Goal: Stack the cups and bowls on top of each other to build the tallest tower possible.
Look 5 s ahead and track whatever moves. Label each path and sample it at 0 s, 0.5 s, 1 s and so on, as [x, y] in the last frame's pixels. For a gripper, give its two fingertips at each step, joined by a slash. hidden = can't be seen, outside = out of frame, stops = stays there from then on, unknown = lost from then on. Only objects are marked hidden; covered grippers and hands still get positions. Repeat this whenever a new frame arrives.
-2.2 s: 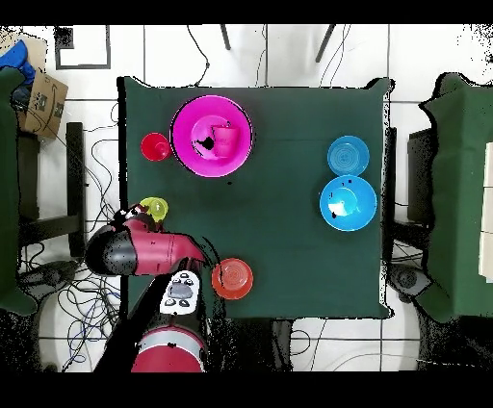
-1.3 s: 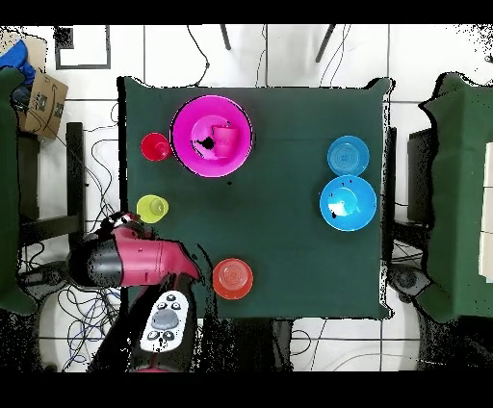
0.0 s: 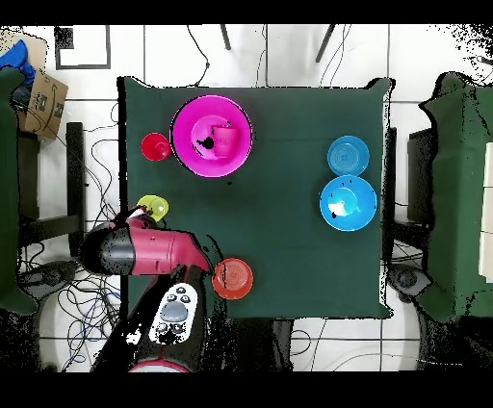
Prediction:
yellow cup: [153, 209] [153, 209] [153, 209] [153, 209] [153, 209] [155, 208] [158, 206] [159, 203] [156, 196] [155, 186] [159, 169]
gripper: [155, 211]/[165, 223] [162, 212]/[172, 224] [162, 213]/[172, 224] [157, 213]/[167, 224] [161, 210]/[171, 220] [166, 210]/[176, 221] [161, 211]/[165, 215] [164, 211]/[165, 211] [161, 203]/[161, 204] [158, 194]/[158, 194] [161, 179]/[161, 180]

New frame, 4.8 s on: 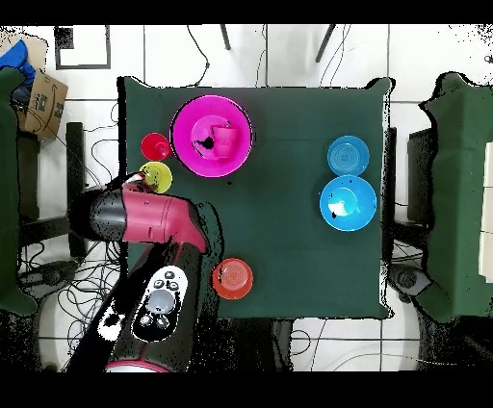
yellow cup: [156, 178] [163, 155] [174, 127] [185, 109] [192, 117] [198, 122] [201, 121] [200, 120] [199, 123] [198, 142] [198, 143]
gripper: [160, 186]/[160, 186] [167, 166]/[167, 166] [178, 135]/[178, 135] [189, 116]/[189, 116] [194, 126]/[194, 126] [199, 133]/[199, 134] [201, 132]/[201, 132] [200, 130]/[200, 130] [198, 125]/[202, 133] [196, 123]/[205, 138] [194, 126]/[202, 141]

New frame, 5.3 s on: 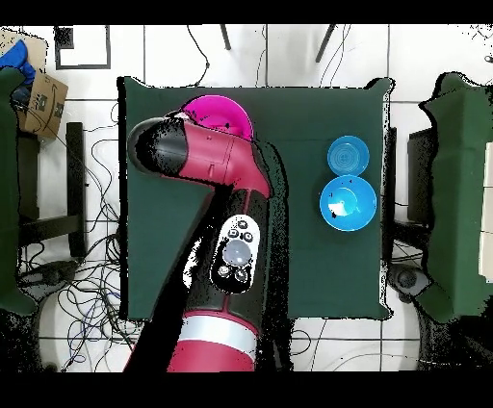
gripper: [193, 123]/[203, 138] [201, 114]/[210, 130] [212, 117]/[222, 133] [240, 119]/[249, 135] [271, 120]/[280, 135] [285, 120]/[295, 135] [288, 124]/[298, 137] [296, 139]/[308, 151] [292, 140]/[304, 152] [258, 156]/[271, 166] [234, 177]/[248, 186]

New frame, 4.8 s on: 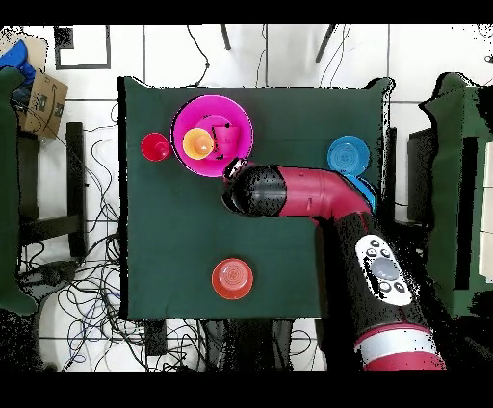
orange bowl: [232, 279] [232, 279] [232, 279] [232, 279] [232, 279] hidden hidden [233, 288] stops
gripper: [242, 168]/[256, 177] [228, 190]/[241, 198] [224, 211]/[237, 219] [225, 229]/[238, 236] [225, 235]/[238, 242] [216, 244]/[228, 251] [212, 255]/[224, 262] [211, 262]/[224, 269] [211, 265]/[223, 272] [210, 277]/[222, 284] [213, 288]/[224, 295]

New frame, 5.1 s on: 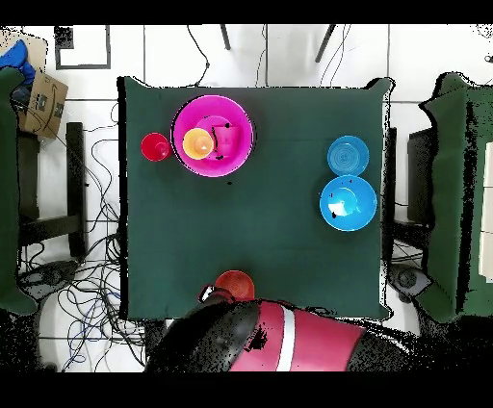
orange bowl: [234, 289] [233, 297] [234, 307] [238, 304] [240, 289] [244, 264] [241, 240] [236, 224] hidden [212, 192] [217, 170]
gripper: [213, 289]/[224, 296] [210, 290]/[222, 297] [220, 294]/[223, 296] [223, 291]/[224, 292] [227, 273]/[227, 273] [230, 249]/[230, 249] [229, 223]/[229, 223] [215, 198]/[215, 198] [201, 193]/[201, 193] [201, 175]/[201, 175] [208, 152]/[208, 152]

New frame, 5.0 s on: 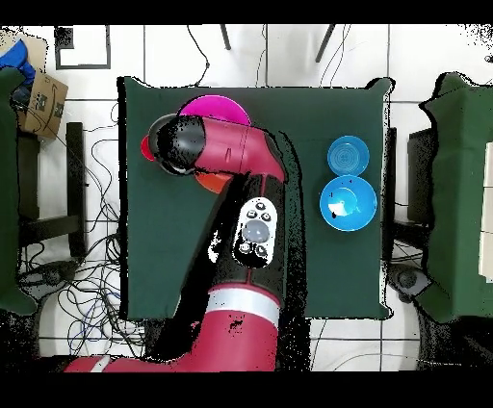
orange bowl: [217, 170] [219, 154] [211, 144] [214, 142] hidden hidden [226, 153] stops
gripper: [208, 152]/[208, 152] [213, 136]/[213, 136] [202, 123]/[202, 123] [194, 114]/[203, 125] [191, 108]/[202, 123] [190, 100]/[202, 115] [224, 86]/[235, 103] [273, 77]/[282, 95] [277, 92]/[286, 108] [278, 109]/[288, 124] [276, 111]/[287, 125]

